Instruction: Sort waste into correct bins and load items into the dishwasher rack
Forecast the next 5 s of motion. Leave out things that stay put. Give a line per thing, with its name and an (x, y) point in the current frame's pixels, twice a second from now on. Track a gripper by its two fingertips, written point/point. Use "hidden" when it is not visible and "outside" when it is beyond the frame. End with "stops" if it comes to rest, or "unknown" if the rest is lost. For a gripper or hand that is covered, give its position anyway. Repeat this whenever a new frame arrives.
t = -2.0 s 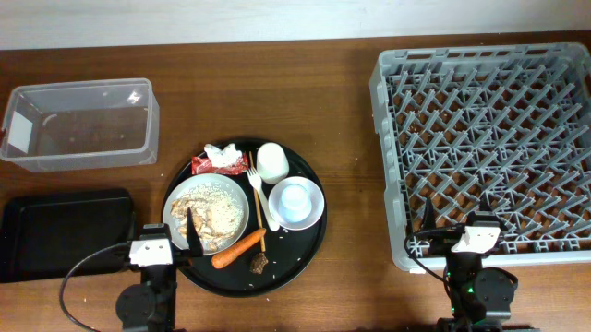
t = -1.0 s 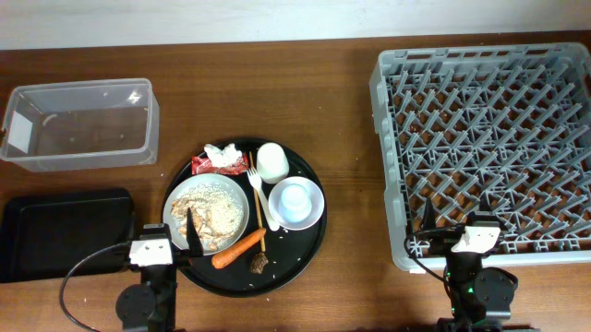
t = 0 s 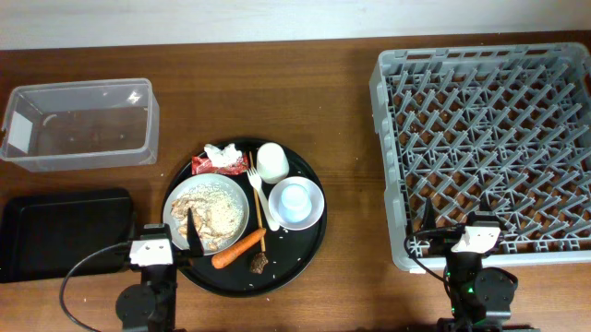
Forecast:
robot's left gripper: (137, 213)/(189, 210) (212, 210)/(250, 242) (214, 196)/(248, 221) (196, 205)/(238, 213) (214, 221)/(259, 220) (220, 214)/(263, 212) (218, 202)/(251, 201) (223, 209)/(255, 206) (225, 211)/(248, 209) (228, 211)/(248, 210) (236, 211)/(255, 211)

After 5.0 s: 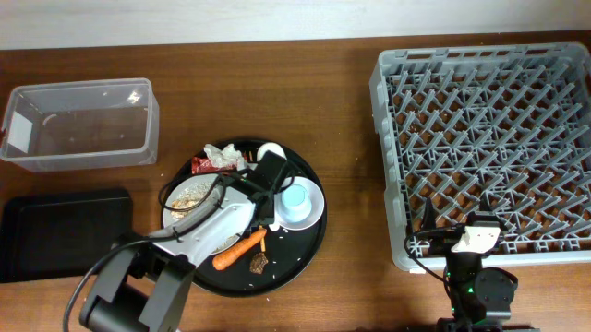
light gray plate: (206, 214) (206, 214) (206, 214) (205, 213) (198, 201) (144, 202) (85, 212) (76, 218) (81, 216) (75, 210) (75, 208)
rice and food scraps: (207, 216) (207, 216) (207, 216) (205, 215) (197, 202) (145, 206) (92, 219) (81, 240) (87, 246) stops
robot's left gripper: (236, 211)/(255, 211) (238, 213)/(252, 214) (244, 213)/(247, 213) (246, 210)/(246, 210) (243, 202)/(243, 202) (180, 176)/(180, 176) (113, 172)/(113, 172) (87, 175)/(87, 175) (83, 175)/(83, 175) (59, 181)/(59, 181) (48, 181)/(48, 181)

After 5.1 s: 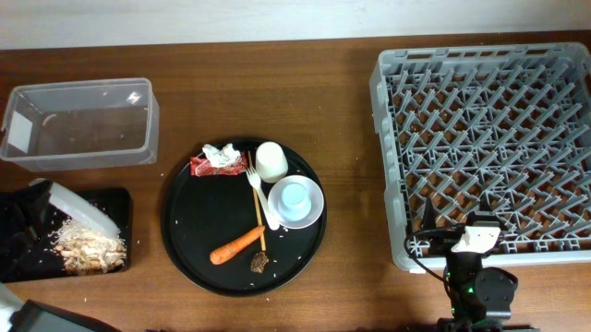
light gray plate: (76, 207) (72, 208) (67, 207) (109, 172) (183, 201) (187, 201) (190, 202) stops
robot's left gripper: (49, 182)/(49, 182) (44, 184)/(44, 184) (42, 182)/(42, 182) (101, 149)/(101, 149) (210, 182)/(210, 182) (234, 179)/(234, 179) (227, 185)/(234, 184) (253, 212)/(265, 213) (248, 224)/(276, 228) (263, 227)/(300, 238) (261, 229)/(299, 241)

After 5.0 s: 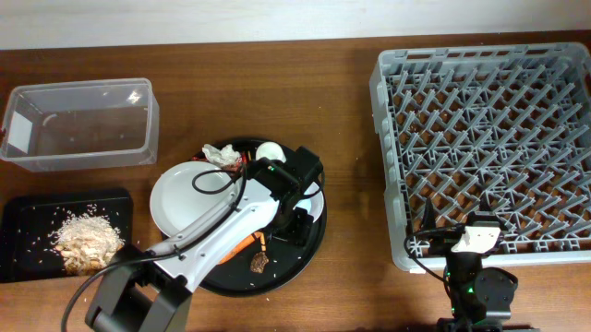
orange carrot: (236, 246) (236, 246) (237, 247) (237, 248) (242, 244) (226, 233) (99, 204) (80, 238) (83, 237) stops
robot's left gripper: (261, 230)/(299, 241) (251, 241)/(289, 252) (220, 247)/(256, 250) (223, 248)/(259, 251) (234, 253)/(245, 253) (238, 223)/(247, 223) (85, 208)/(89, 199) (78, 247)/(81, 232) (85, 220)/(90, 195) (222, 213)/(251, 207) (240, 261)/(267, 260)

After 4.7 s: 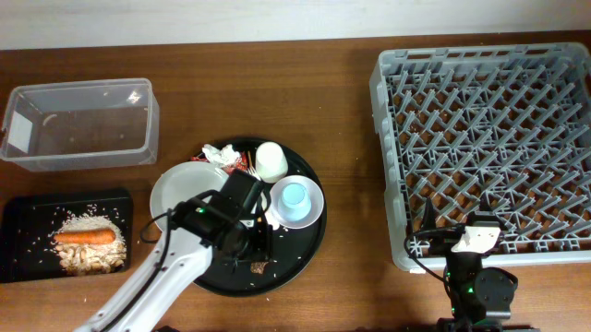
small brown food lump: (259, 263) (259, 263) (259, 263) (228, 218) (165, 201) (78, 217) (82, 205) (82, 205) (82, 205) (82, 205) hidden
robot's left gripper: (243, 251)/(271, 249) (243, 263)/(270, 263) (252, 263)/(272, 265) (254, 258)/(267, 260) (146, 178)/(157, 169) (72, 227)/(82, 205) (111, 194)/(120, 174) (213, 165)/(256, 158) (213, 147)/(245, 142) (228, 152)/(234, 152) (200, 100)/(200, 100)

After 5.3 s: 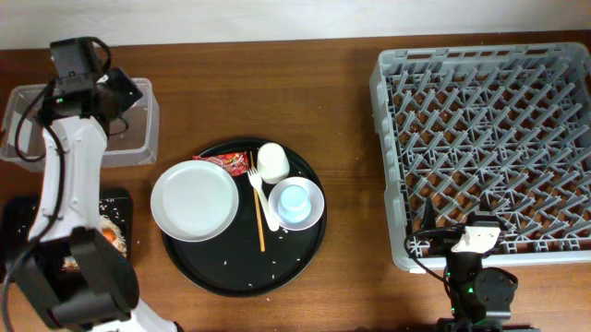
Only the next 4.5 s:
light gray plate: (195, 201) (195, 201) (195, 201) (196, 204) (196, 207) (197, 210) (198, 211) (199, 212) (208, 222) (216, 229)
robot's left gripper: (121, 93)/(123, 92) (115, 118)/(148, 94) (194, 120)/(194, 120) (193, 139)/(193, 139) (196, 159)/(196, 159) (203, 179)/(203, 179) (202, 166)/(202, 166) (213, 192)/(213, 192) (232, 235)/(232, 235) (234, 187)/(252, 183)

